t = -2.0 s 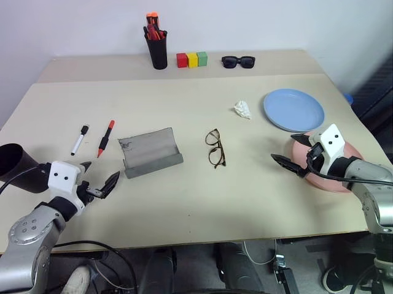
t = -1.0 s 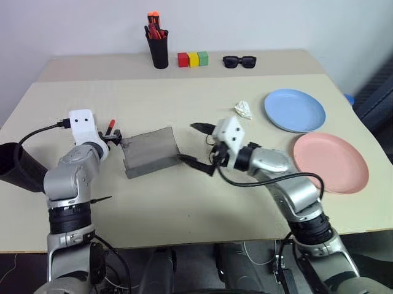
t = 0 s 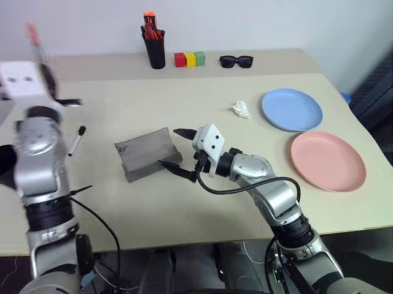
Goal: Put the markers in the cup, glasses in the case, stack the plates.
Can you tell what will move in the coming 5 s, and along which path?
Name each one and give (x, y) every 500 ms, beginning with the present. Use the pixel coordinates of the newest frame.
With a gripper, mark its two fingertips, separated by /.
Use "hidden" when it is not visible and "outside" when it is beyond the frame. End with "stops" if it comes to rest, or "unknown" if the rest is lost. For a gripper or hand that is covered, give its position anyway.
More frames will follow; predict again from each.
red and black marker: (39, 54) (34, 97) (28, 140) (25, 165) (19, 173) (20, 172) hidden (26, 168) (26, 168) hidden (21, 172)
left gripper: (37, 64)/(45, 63) (25, 97)/(33, 98) (13, 129)/(20, 132) (22, 127)/(33, 128) (62, 135)/(77, 136) (50, 133)/(55, 134) (0, 113)/(0, 113) (0, 157)/(0, 159) (0, 153)/(1, 152) (0, 114)/(0, 114) (131, 150)/(154, 167)
right gripper: (158, 160)/(173, 130) (155, 161)/(169, 130) (153, 161)/(166, 130) (152, 161)/(165, 130) (152, 161)/(166, 130) (152, 163)/(166, 132) (150, 170)/(162, 138) (147, 173)/(157, 140) (146, 171)/(157, 138) (147, 170)/(158, 138) (189, 166)/(198, 135)

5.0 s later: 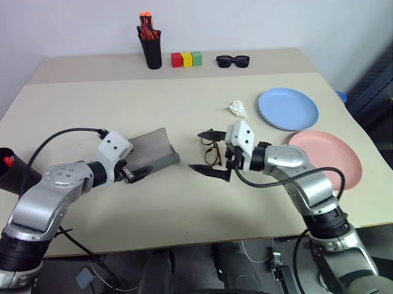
red and black marker: (21, 172) (26, 169) (27, 169) (26, 170) (24, 171) (23, 171) (24, 170) (29, 167) (24, 172) stops
gray glasses case: (146, 154) (160, 151) (168, 151) (168, 151) (166, 152) (165, 152) (166, 151) (170, 151) (167, 154) (164, 169) (166, 173)
tortoiseshell eyeglasses: (212, 148) (215, 148) (216, 148) (216, 148) (197, 137) (163, 145) (168, 156) (172, 155) (168, 157) hidden hidden
left gripper: (130, 149)/(153, 167) (150, 155)/(163, 170) (165, 154)/(170, 171) (151, 159)/(160, 176) (128, 166)/(142, 177) (119, 178)/(135, 187) (125, 159)/(138, 167) (144, 121)/(150, 123) (161, 127)/(165, 129) (163, 151)/(168, 156) (173, 148)/(177, 153)
right gripper: (188, 165)/(197, 135) (200, 176)/(209, 146) (211, 156)/(228, 138) (213, 146)/(222, 140) (197, 136)/(200, 132) (164, 143)/(166, 140) (166, 153)/(169, 143) (177, 152)/(184, 128) (205, 159)/(216, 138) (229, 143)/(242, 125) (265, 123)/(278, 116)

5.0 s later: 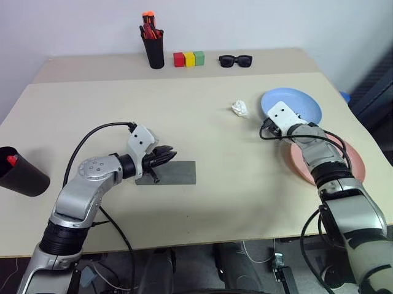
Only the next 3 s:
blue plate: (291, 109) (317, 96) (336, 146) (333, 161) (330, 159) (325, 159) (330, 161)
crumpled white tissue: (240, 109) (244, 110) (243, 109) (243, 109) (248, 100) (312, 140) hidden
left gripper: (173, 148)/(177, 153) (171, 139)/(175, 143) (172, 142)/(177, 145) (165, 143)/(170, 148) (160, 146)/(165, 150) (173, 146)/(177, 151) (138, 150)/(144, 153)
right gripper: (268, 121)/(280, 115) (306, 119)/(309, 113) (298, 142)/(304, 137) (236, 109)/(248, 105) (246, 104)/(252, 102) (310, 146)/(322, 136) (268, 147)/(284, 131)

